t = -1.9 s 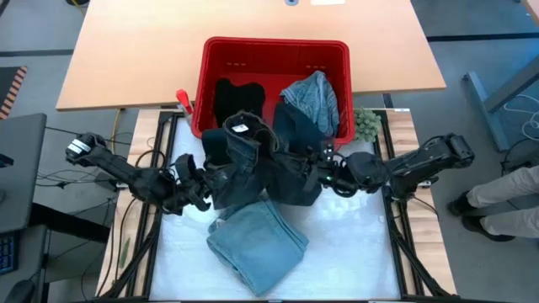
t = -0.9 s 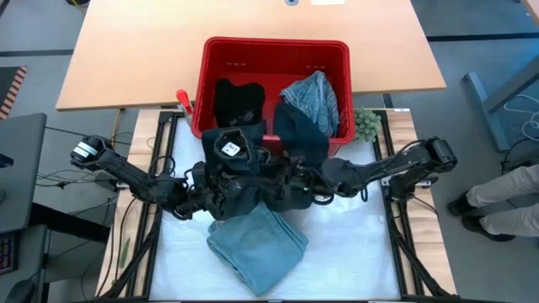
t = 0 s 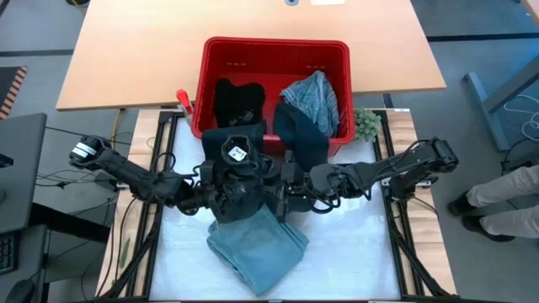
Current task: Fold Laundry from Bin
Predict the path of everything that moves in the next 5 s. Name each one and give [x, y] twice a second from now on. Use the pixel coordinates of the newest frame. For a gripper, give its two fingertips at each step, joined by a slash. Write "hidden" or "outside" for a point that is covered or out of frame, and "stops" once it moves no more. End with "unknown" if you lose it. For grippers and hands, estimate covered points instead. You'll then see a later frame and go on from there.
dark blue jeans: [258, 167] [262, 177] [266, 183] [267, 184] [270, 188] [283, 194] [299, 190] [289, 142] [287, 118] [262, 179] [220, 227]
robot's left gripper: [259, 182]/[259, 184] [226, 185]/[217, 192] [241, 192]/[237, 207] [249, 184]/[243, 208] [272, 184]/[262, 208] [286, 212]/[281, 218] [282, 206]/[282, 207] [283, 127]/[283, 128] [264, 70]/[264, 71] [221, 134]/[222, 135] [166, 267]/[166, 268]
robot's right gripper: [252, 184]/[253, 177] [286, 201]/[286, 197] [301, 210]/[300, 206] [301, 210]/[300, 206] [304, 211]/[302, 207] [346, 242]/[344, 237] [412, 214]/[407, 200] [378, 175]/[376, 155] [326, 204]/[328, 185] [308, 215]/[307, 203] [275, 224]/[274, 218]

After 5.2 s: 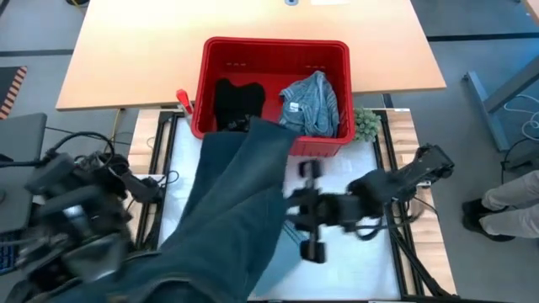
dark blue jeans: [206, 236] [160, 242] [126, 237] [116, 231] [127, 237] [127, 241] [127, 189] [176, 131] [163, 110] [158, 95] [179, 96]
robot's left gripper: outside outside outside outside outside outside outside outside [72, 24]/[72, 25] [55, 18]/[55, 19] [98, 3]/[99, 4]
robot's right gripper: [276, 216]/[276, 210] [296, 242]/[295, 236] [223, 221]/[223, 221] [185, 190]/[185, 189] [257, 199]/[257, 199] [261, 199]/[261, 199] [263, 91]/[263, 91] [262, 183]/[262, 183] [209, 159]/[209, 159] [220, 101]/[220, 101] [229, 146]/[229, 146]

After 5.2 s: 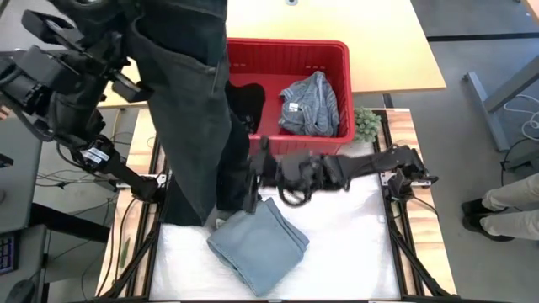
dark blue jeans: [187, 97] [198, 97] [201, 97] [205, 97] [208, 97] [207, 103] [211, 109] [212, 105] [221, 126] [248, 144] [269, 161]
robot's left gripper: outside outside outside outside outside outside [155, 30]/[154, 30] [145, 15]/[144, 16] [132, 15]/[133, 15] [162, 56]/[170, 59] [163, 76]/[166, 71]
robot's right gripper: [224, 163]/[224, 162] [221, 200]/[226, 183] [209, 183]/[220, 167] [232, 135]/[232, 134] [252, 115]/[252, 114] [284, 115]/[286, 107] [246, 81]/[247, 81] [193, 130]/[193, 130] [203, 190]/[203, 190] [254, 194]/[254, 194] [275, 205]/[275, 204]

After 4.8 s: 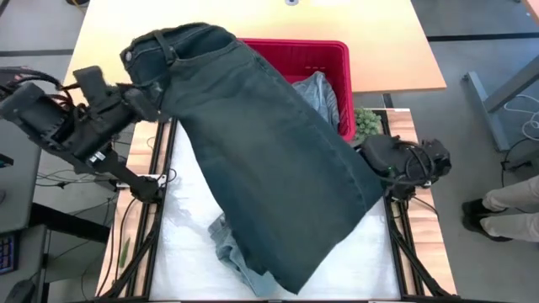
dark blue jeans: [263, 153] [276, 166] [288, 168] [291, 168] [324, 151] [327, 149] [325, 149] stops
robot's left gripper: [156, 65]/[165, 65] [160, 87]/[159, 80] [166, 105]/[167, 100] [169, 99]/[168, 90] [169, 92]/[169, 83] [218, 175]/[222, 186] [250, 179]/[252, 190] [264, 175]/[264, 191] [268, 161]/[268, 179] [281, 163]/[279, 185] [282, 153]/[281, 170]
robot's right gripper: [273, 196]/[273, 196] [277, 203]/[277, 203] [290, 165]/[290, 165] [283, 163]/[283, 163] [301, 112]/[301, 112] [301, 107]/[301, 107] [302, 102]/[302, 102] [301, 104]/[301, 104] [301, 107]/[301, 107] stops

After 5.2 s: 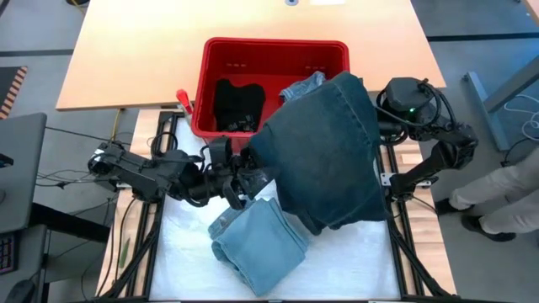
dark blue jeans: [323, 153] [320, 155] [317, 157] [310, 158] [306, 159] [305, 161] [303, 171] [299, 180] stops
robot's left gripper: [286, 152]/[282, 167] [283, 154]/[278, 165] [269, 151]/[269, 152] [261, 146]/[261, 146] [256, 131]/[255, 131] [262, 131]/[262, 131] [267, 146]/[267, 146] [272, 155]/[272, 155] [272, 150]/[272, 150] [266, 150]/[266, 150] [266, 149]/[266, 149]
robot's right gripper: [297, 110]/[297, 110] [293, 117]/[293, 117] [297, 116]/[297, 116] [296, 130]/[297, 126] [317, 116]/[319, 106] [324, 121]/[326, 111] [351, 119]/[352, 109] [355, 120]/[352, 102] [310, 147]/[306, 118] [346, 139]/[351, 122] [347, 174]/[347, 173]

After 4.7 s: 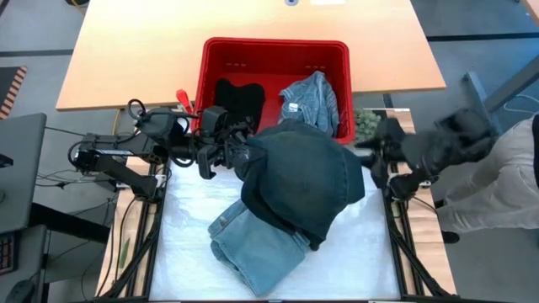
dark blue jeans: [299, 181] [299, 181] [298, 181] [310, 160] [312, 147] [311, 146] [317, 146] [317, 148] [310, 155] [304, 164] [298, 172]
robot's left gripper: [266, 150]/[266, 150] [265, 151]/[265, 151] [267, 152]/[267, 152] [263, 115]/[262, 115] [259, 95]/[259, 95] [262, 101]/[256, 102] [271, 106]/[267, 107] [286, 114]/[282, 114] [276, 105]/[276, 105] [274, 111]/[274, 111] [286, 131]/[286, 131]
robot's right gripper: [350, 156]/[355, 143] [338, 176]/[338, 175] [315, 165]/[315, 165] [343, 111]/[343, 111] [335, 85]/[335, 85] [332, 91]/[332, 91] [328, 95]/[328, 95] [324, 97]/[324, 97] [341, 95]/[341, 95] [356, 122]/[355, 117] [373, 99]/[369, 85]

